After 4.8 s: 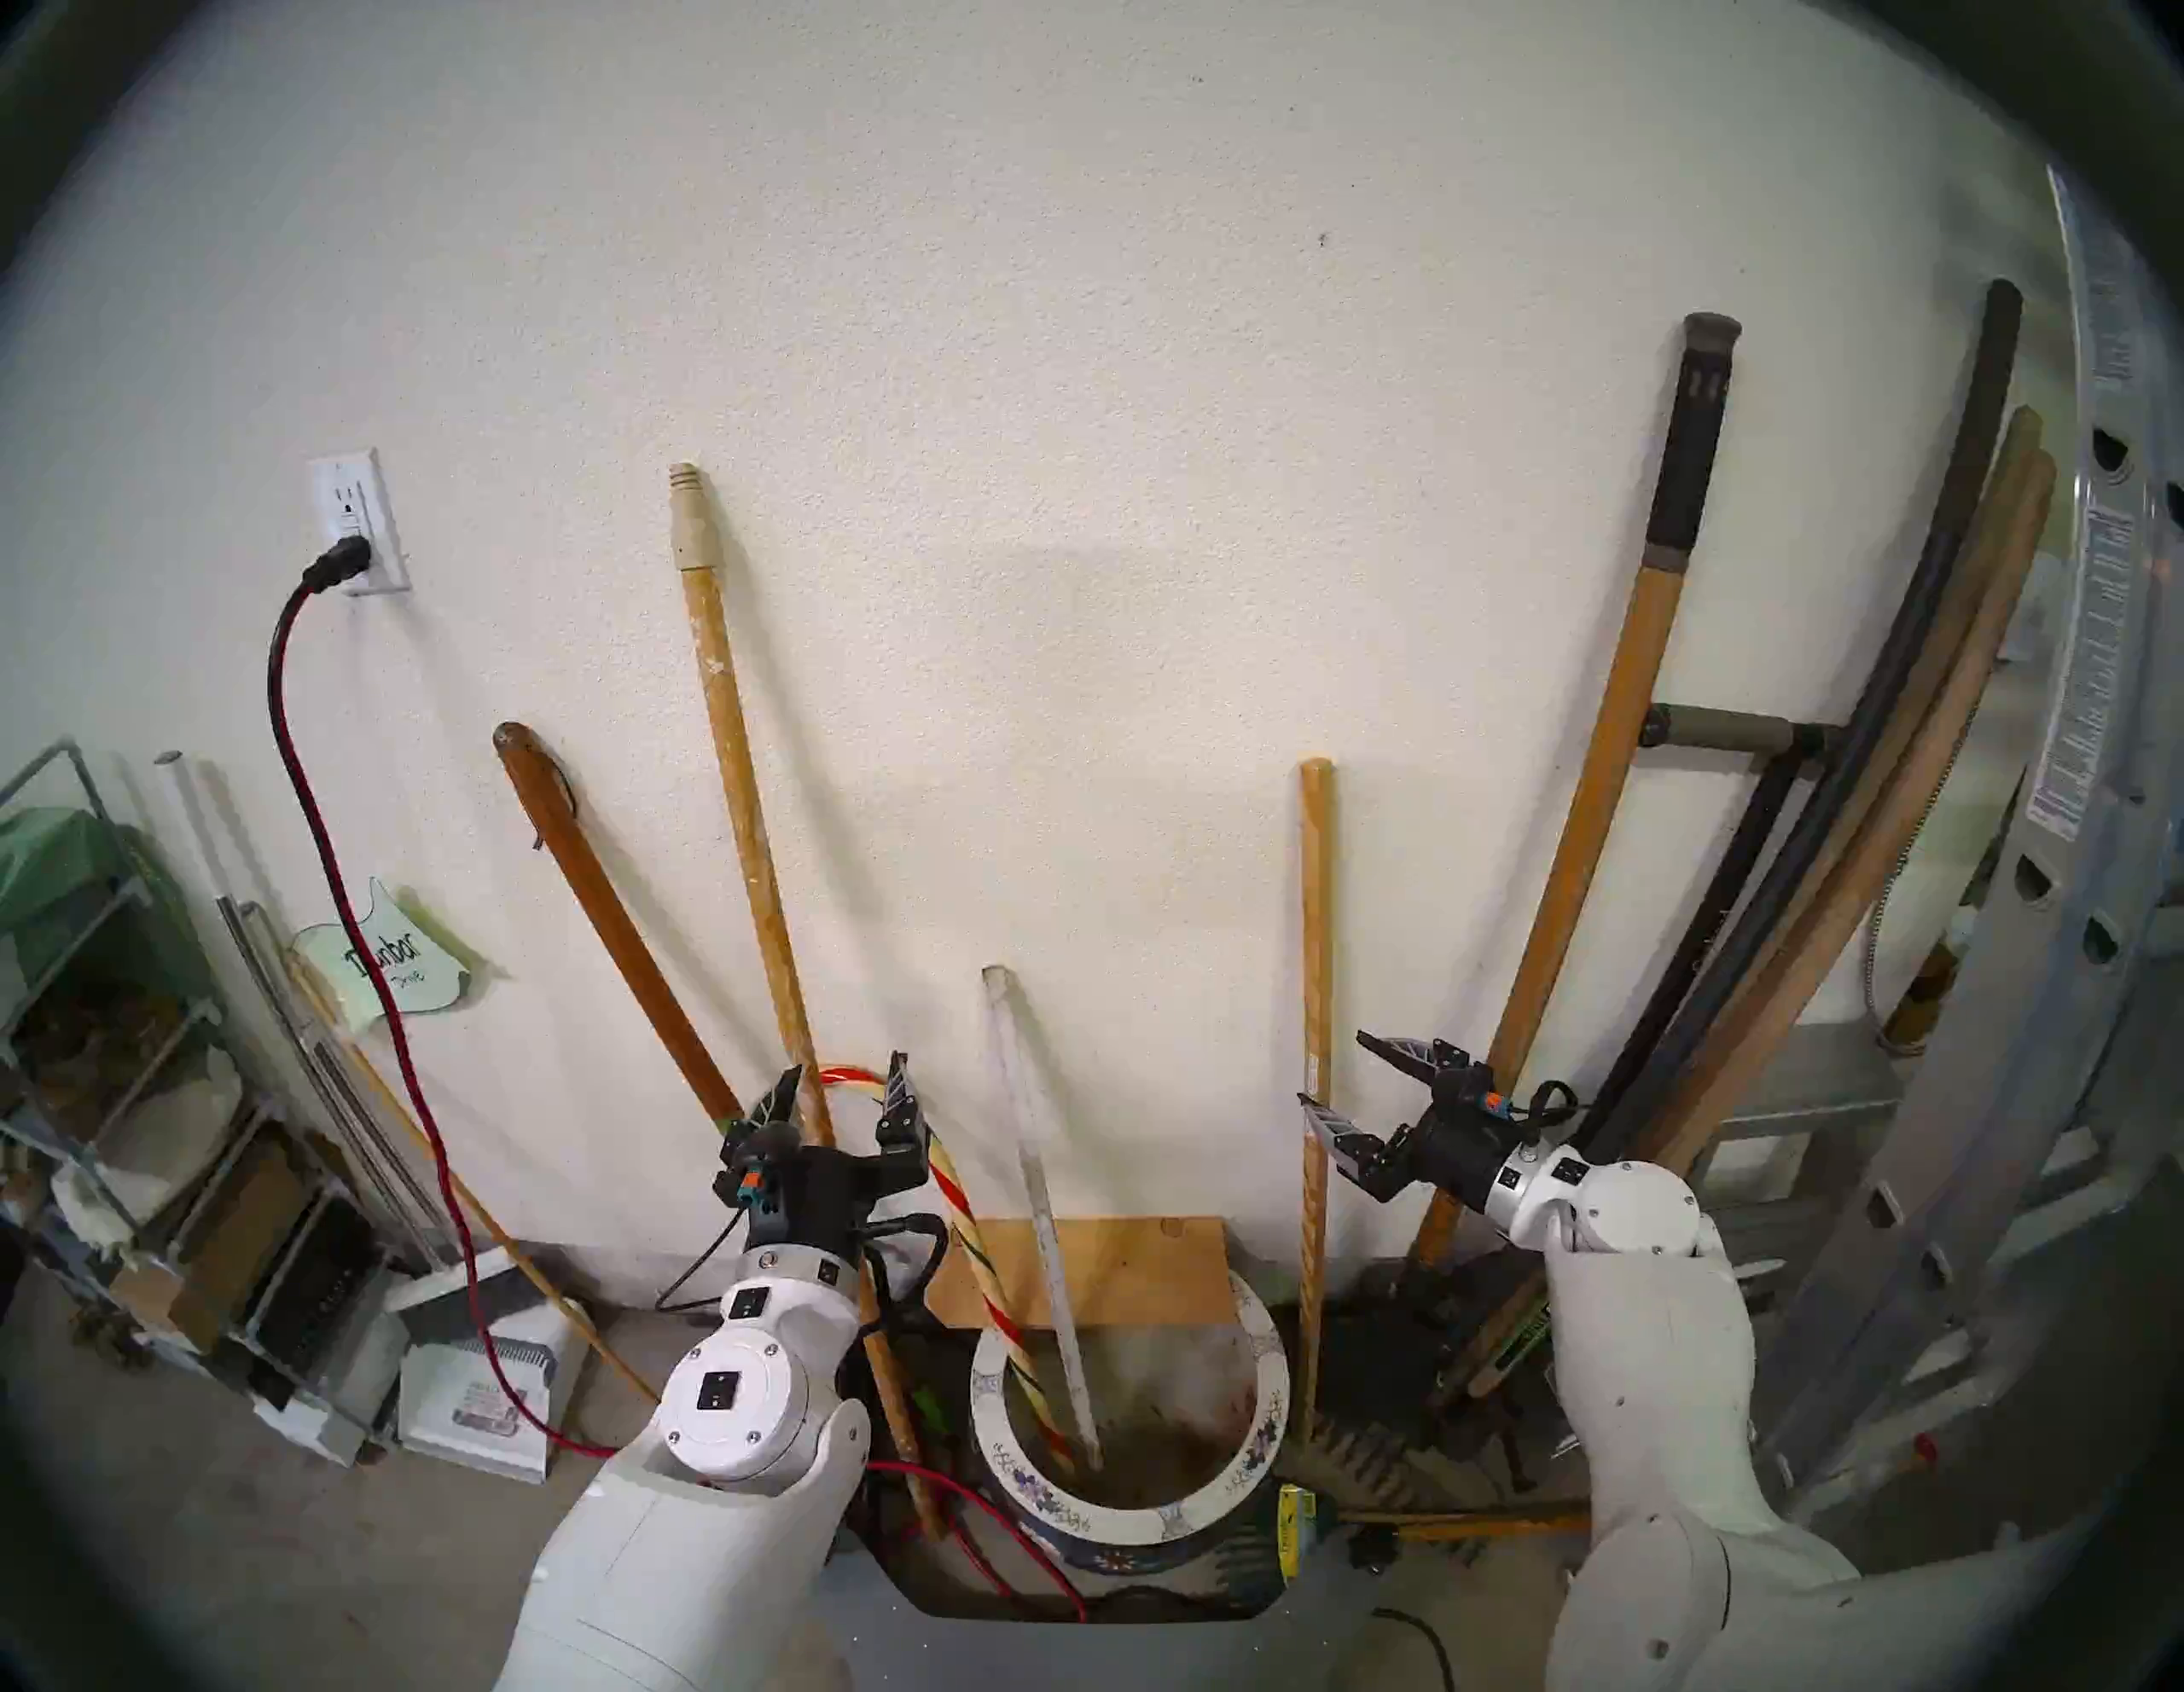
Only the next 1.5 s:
robot's right gripper: [1358, 1040]/[1301, 1093] [1359, 1036]/[1299, 1095] [1323, 983]/[1259, 1055] [1272, 995]/[1202, 1056]

